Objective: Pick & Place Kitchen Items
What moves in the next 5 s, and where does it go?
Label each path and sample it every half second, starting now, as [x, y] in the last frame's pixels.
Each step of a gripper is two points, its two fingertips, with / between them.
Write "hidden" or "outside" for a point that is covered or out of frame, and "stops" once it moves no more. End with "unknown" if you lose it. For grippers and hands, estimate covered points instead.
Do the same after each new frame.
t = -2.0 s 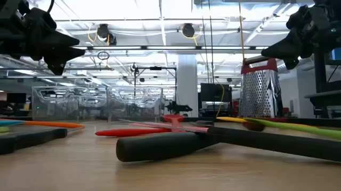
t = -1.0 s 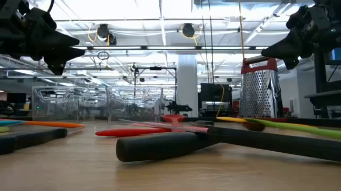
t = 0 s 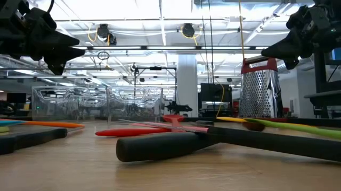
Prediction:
robot's left gripper: [85, 53]/[79, 43] [85, 53]/[79, 43] [85, 53]/[80, 43] [86, 34]/[80, 22] [88, 52]/[87, 42] [58, 92]/[59, 88] [56, 98]/[58, 95] [54, 98]/[58, 95] [50, 100]/[57, 94] [31, 101]/[50, 88] [43, 103]/[54, 94]

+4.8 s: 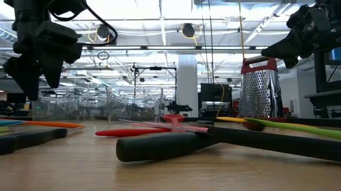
orange spatula: [38, 124] [38, 124] [38, 124] [38, 124] [40, 124] [32, 114] [43, 46] hidden hidden hidden hidden
robot's left gripper: [37, 101]/[56, 90] [36, 110]/[44, 102] [36, 122]/[40, 121] [29, 134]/[27, 139] [34, 135]/[34, 135] [25, 114]/[25, 114] [74, 49]/[74, 49] outside outside outside outside
robot's right gripper: [261, 60]/[261, 60] [261, 60]/[261, 60] [260, 54]/[260, 54] [258, 42]/[258, 42] [258, 42]/[258, 42] [258, 37]/[258, 37] [257, 30]/[257, 30] [256, 17]/[256, 17] outside outside outside

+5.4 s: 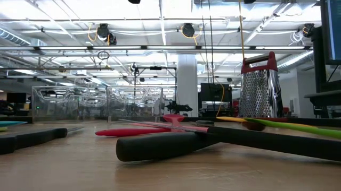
orange spatula: hidden hidden hidden hidden [195, 3] [206, 3] [219, 2] [232, 2] [296, 24] [335, 38] hidden
robot's left gripper: outside outside outside outside outside [168, 9]/outside [160, 18]/outside [155, 26]/[159, 9] stops
robot's right gripper: outside outside outside outside [184, 5]/[184, 4] outside outside/[245, 3] outside outside outside outside

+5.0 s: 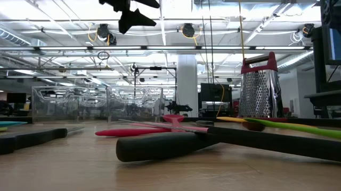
robot's right gripper: outside outside outside outside outside outside outside outside outside [272, 35]/[272, 35] [267, 83]/[267, 83]

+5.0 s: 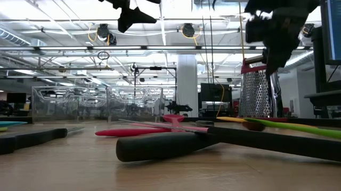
yellow spatula: [265, 123] [265, 123] [265, 123] [265, 123] [265, 123] [266, 123] [268, 122] [268, 108] [262, 83] [255, 76] [246, 61]
robot's right gripper: [267, 83]/[267, 83] [264, 103]/[264, 104] [258, 105]/[258, 108] [264, 117]/[264, 118] [267, 130]/[265, 129] [272, 134]/[271, 133] [281, 137]/[281, 137] [272, 116]/[272, 116] [261, 91]/[261, 91] [255, 86]/[255, 86] [238, 68]/[238, 69]

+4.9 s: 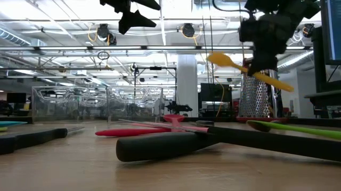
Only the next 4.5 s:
yellow spatula: [249, 72] [235, 19] hidden hidden hidden hidden hidden hidden hidden [246, 2]
robot's right gripper: [247, 79]/[247, 80] [229, 23]/[228, 25] outside outside outside outside outside outside outside outside

